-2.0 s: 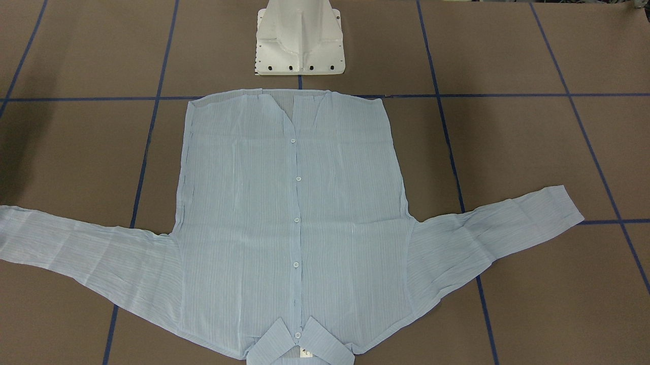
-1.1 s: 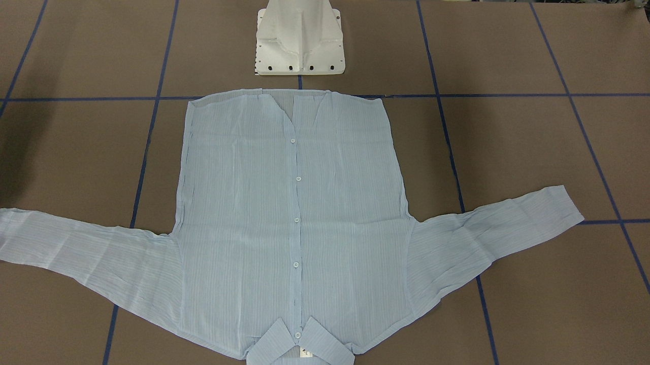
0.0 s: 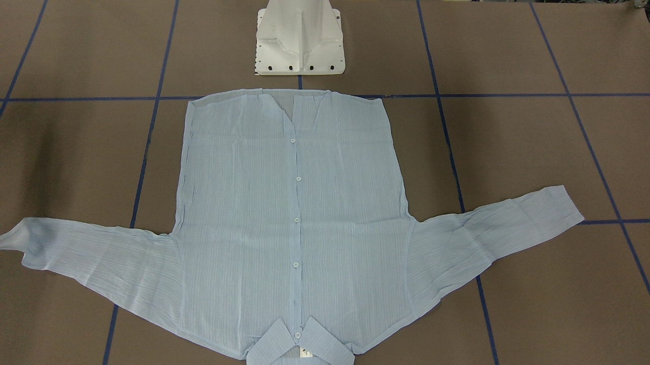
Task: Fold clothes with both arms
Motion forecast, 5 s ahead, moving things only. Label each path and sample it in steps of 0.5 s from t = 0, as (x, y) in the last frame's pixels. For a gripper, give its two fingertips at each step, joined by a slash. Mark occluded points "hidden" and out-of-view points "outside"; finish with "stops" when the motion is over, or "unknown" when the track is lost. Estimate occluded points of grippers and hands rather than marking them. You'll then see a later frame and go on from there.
light blue button-up shirt: (290, 232) (295, 232) (300, 231) (303, 229) (307, 228) stops
robot's left gripper: outside outside outside outside outside outside outside outside outside/(640, 162) (599, 192)/(563, 184) (584, 191)/(553, 186)
robot's right gripper: outside (16, 228)/(16, 228) (134, 233)/(133, 233) (245, 250)/(245, 250) (319, 256)/(319, 256) (350, 240)/(350, 240) (387, 237)/(366, 231) (378, 256)/(328, 245) (259, 259)/(204, 259) (100, 227)/(39, 240) (75, 218)/(14, 231)

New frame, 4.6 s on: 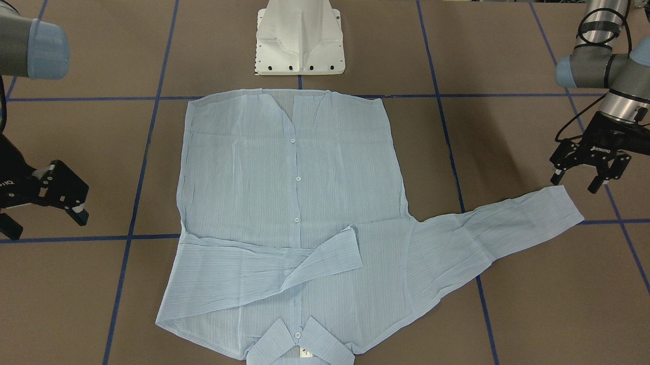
light blue button-up shirt: (309, 227) (309, 227) (309, 227) (309, 227) (309, 227) (309, 227) (308, 227) (308, 226) (303, 226) (298, 225) (293, 225)
robot's left gripper: (589, 192)/(554, 184) (583, 191)/(555, 187) (579, 191)/(557, 188) (571, 190)/(553, 187) (566, 190)/(551, 187) (562, 189)/(548, 187) (552, 187)/(552, 187) (537, 180)/(537, 180) (491, 193)/(491, 192) (379, 212)/(378, 212) (288, 212)/(287, 212)
robot's right gripper: (85, 222)/(24, 235) (74, 218)/(14, 231) (73, 217)/(13, 229) (71, 211)/(11, 224) (71, 210)/(11, 223) (71, 210)/(11, 223) (71, 210)/(11, 222) (72, 209)/(12, 221) (72, 208)/(13, 220) (74, 203)/(15, 215) (75, 202)/(16, 213)

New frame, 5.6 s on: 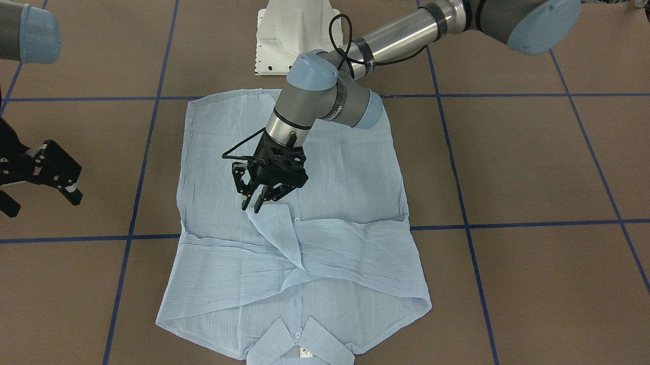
robot's left gripper: (252, 210)/(248, 209) (255, 206)/(217, 196) (299, 226)/(260, 216) (393, 229)/(355, 211) (460, 224)/(421, 201) (466, 221)/(428, 198) stops
robot's right gripper: (78, 202)/(20, 213) (84, 201)/(27, 212) (140, 203)/(88, 209) (221, 214)/(173, 217) (289, 241)/(247, 242) (300, 236)/(264, 237) (299, 234)/(266, 235) (295, 235)/(263, 236) stops

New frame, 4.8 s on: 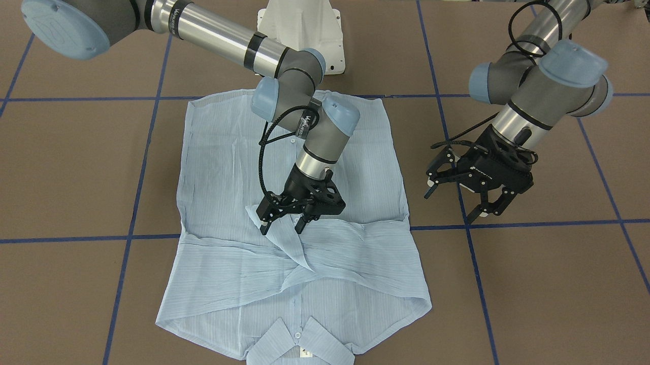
robot's left gripper: (466, 221)/(427, 198) (465, 220)/(427, 197) (466, 220)/(427, 197) (466, 220)/(427, 197) (465, 220)/(427, 197) (465, 220)/(427, 197) (466, 220)/(427, 197) (466, 220)/(427, 197) (465, 216)/(426, 194) (440, 175)/(405, 156) (418, 131)/(385, 120)
robot's right gripper: (295, 232)/(263, 233) (292, 234)/(260, 235) (297, 233)/(264, 234) (297, 231)/(265, 231) (294, 231)/(262, 232) (287, 235)/(256, 236) (268, 253)/(234, 258) (230, 282)/(192, 290) (249, 269)/(205, 279) (222, 202)/(178, 207) (186, 148)/(146, 150)

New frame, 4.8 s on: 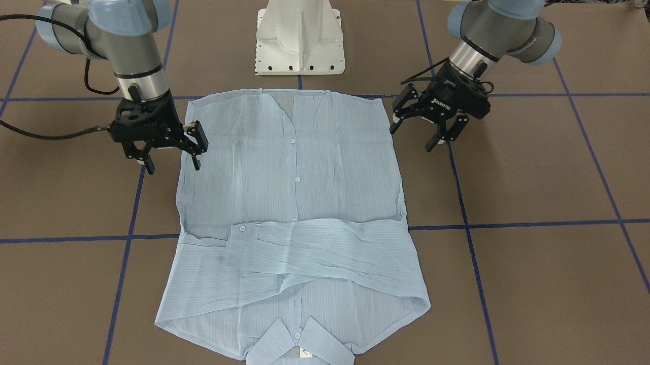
robot's left gripper: (425, 150)/(392, 134) (406, 108)/(375, 103) (394, 96)/(368, 97) (382, 101)/(373, 101) (378, 102)/(377, 102) (376, 101)/(376, 101) stops
robot's right gripper: (197, 168)/(155, 172) (180, 134)/(143, 136) (177, 124)/(142, 128) (178, 123)/(143, 127) (180, 123)/(144, 127) (184, 120)/(150, 122) (191, 111)/(162, 110) (194, 107)/(174, 107) (195, 108)/(177, 109) (197, 109)/(183, 109) (198, 110)/(189, 110)

